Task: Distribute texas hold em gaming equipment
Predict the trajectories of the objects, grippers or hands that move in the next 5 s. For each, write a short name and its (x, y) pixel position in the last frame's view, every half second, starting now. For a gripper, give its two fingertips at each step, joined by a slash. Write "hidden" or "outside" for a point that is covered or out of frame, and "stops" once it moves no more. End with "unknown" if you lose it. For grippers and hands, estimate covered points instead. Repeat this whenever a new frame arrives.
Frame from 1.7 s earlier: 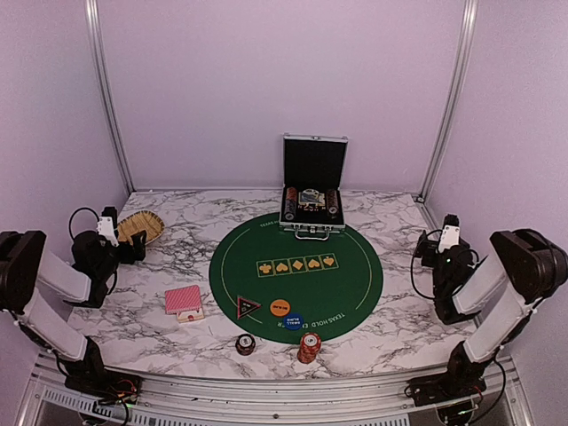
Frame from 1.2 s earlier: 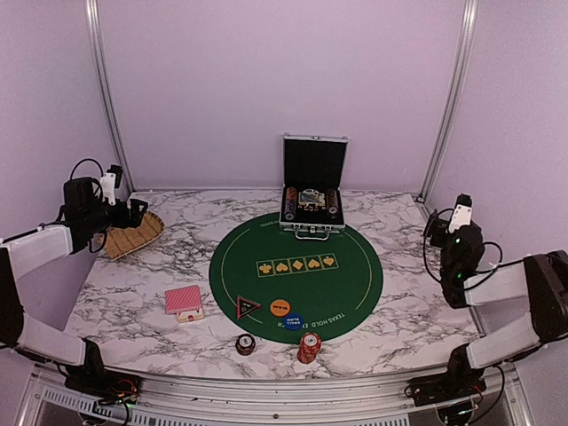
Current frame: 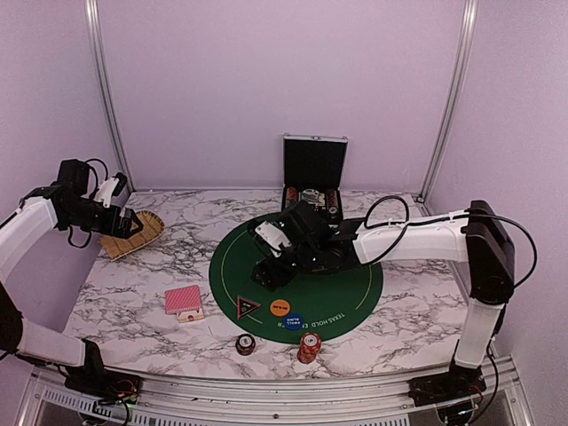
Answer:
black and red triangular marker: (246, 307) (246, 307) (246, 307) (244, 306) (228, 291) (221, 283) stops
robot's left gripper: (117, 222)/(142, 227) (117, 218)/(142, 223) (119, 212)/(143, 215) (119, 211)/(143, 213) (117, 207)/(142, 209) (116, 207)/(141, 210) (117, 210)/(142, 213) stops
robot's right gripper: (254, 277)/(275, 259) (244, 313)/(262, 291) (248, 316)/(260, 298) (245, 311)/(253, 299) (233, 298)/(238, 291) (228, 292)/(239, 279) (256, 298)/(273, 281) (268, 312)/(286, 293) (276, 314)/(289, 300) (280, 306)/(292, 294) (306, 278)/(319, 270)

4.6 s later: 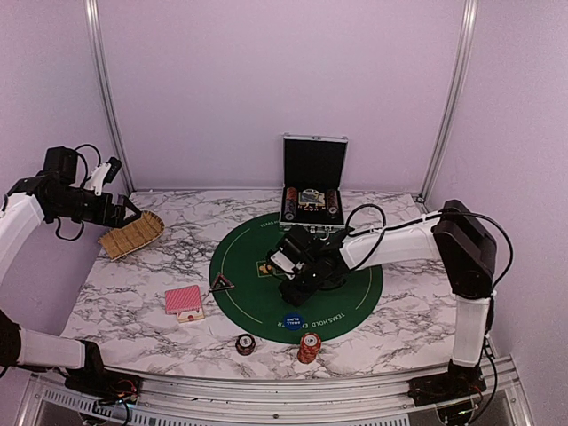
blue small blind button: (293, 321) (293, 321) (293, 321) (293, 321) (293, 321) (293, 321) hidden hidden hidden hidden (319, 312)
robot's right gripper: (286, 298)/(298, 287) (315, 271)/(329, 264) (343, 255)/(357, 251) (342, 252)/(359, 246) (311, 257)/(331, 247) (287, 306)/(301, 291) (280, 323)/(294, 306) (285, 324)/(296, 309) (293, 320)/(303, 307) (321, 322)/(331, 311) (332, 321)/(343, 310)

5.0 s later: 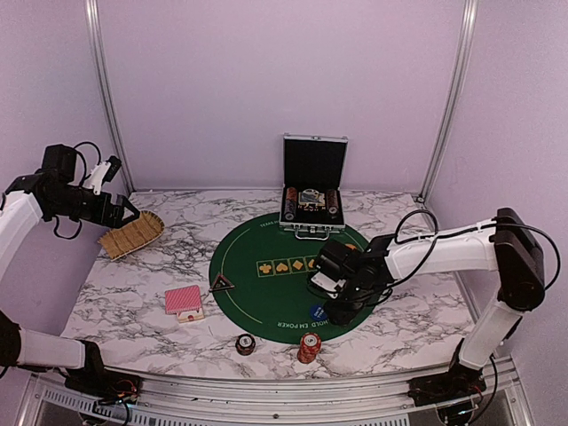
blue small blind button: (319, 312) (319, 312) (319, 313) (336, 320) stops
robot's left gripper: (114, 209)/(138, 215) (114, 209)/(138, 215) (114, 208)/(138, 214) (113, 206)/(138, 212) (113, 206)/(138, 212) (114, 213)/(138, 217) (108, 212)/(134, 222) (109, 214)/(135, 227) (113, 217)/(138, 231) stops
robot's right gripper: (332, 321)/(343, 310) (306, 312)/(316, 303) (307, 310)/(314, 304) (325, 316)/(330, 311) (317, 304)/(331, 291) (311, 275)/(334, 260) (301, 262)/(328, 248) (297, 259)/(324, 243) (294, 261)/(319, 244) (290, 264)/(314, 247) (280, 283)/(303, 263)

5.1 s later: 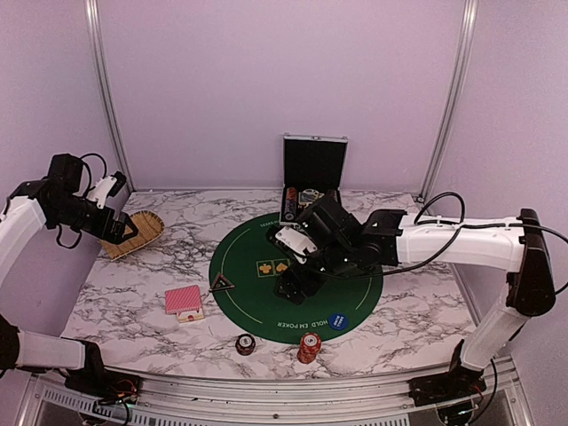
small stack of red poker chips: (310, 342) (310, 342) (310, 342) hidden hidden hidden hidden hidden hidden (250, 299) (233, 302)
robot's right gripper: (275, 293)/(298, 270) (275, 324)/(296, 297) (289, 351)/(309, 320) (295, 353)/(313, 324) (303, 358)/(318, 332) (301, 354)/(314, 334) (302, 351)/(311, 337) (303, 350)/(311, 337) (292, 327)/(302, 315) (244, 304)/(253, 293) (229, 306)/(237, 296)

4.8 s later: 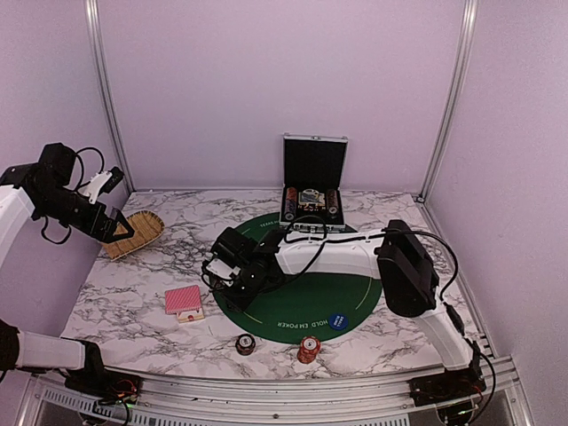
small stack of red poker chips: (309, 346) (309, 346) (309, 346) (309, 346) (309, 346) hidden hidden (308, 346) (306, 341) (311, 293) hidden
robot's right gripper: (229, 307)/(238, 297) (229, 304)/(238, 294) (229, 299)/(246, 282) (269, 311)/(291, 285) (292, 353)/(314, 323) (298, 358)/(315, 333) (299, 355)/(310, 338) (301, 355)/(311, 341) (302, 351)/(310, 340) (302, 303)/(313, 294) (319, 257)/(329, 253)

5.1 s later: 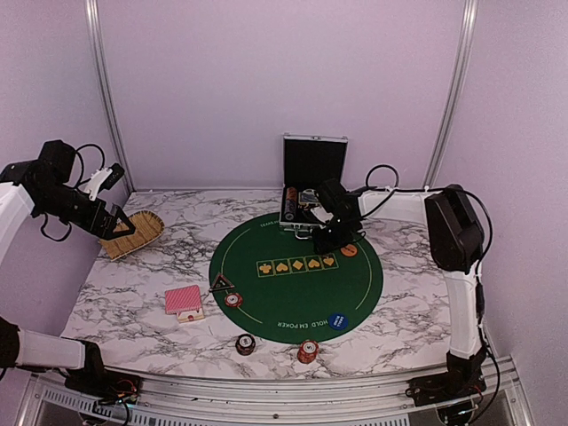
robot's left gripper: (112, 221)/(134, 230) (113, 220)/(134, 231) (113, 220)/(134, 231) (113, 220)/(134, 230) (114, 222)/(135, 232) (111, 230)/(134, 240) (110, 232)/(133, 243) (109, 234)/(132, 247) (110, 233)/(132, 247) (109, 230)/(132, 244) (109, 227)/(131, 241)
robot's right gripper: (316, 252)/(327, 248) (324, 248)/(335, 244) (325, 247)/(336, 244) (321, 239)/(338, 234) (284, 262)/(309, 246) (279, 313)/(303, 290) (289, 341)/(311, 318) (296, 357)/(317, 334) (297, 359)/(314, 339) (300, 355)/(310, 344) (300, 355)/(309, 344)

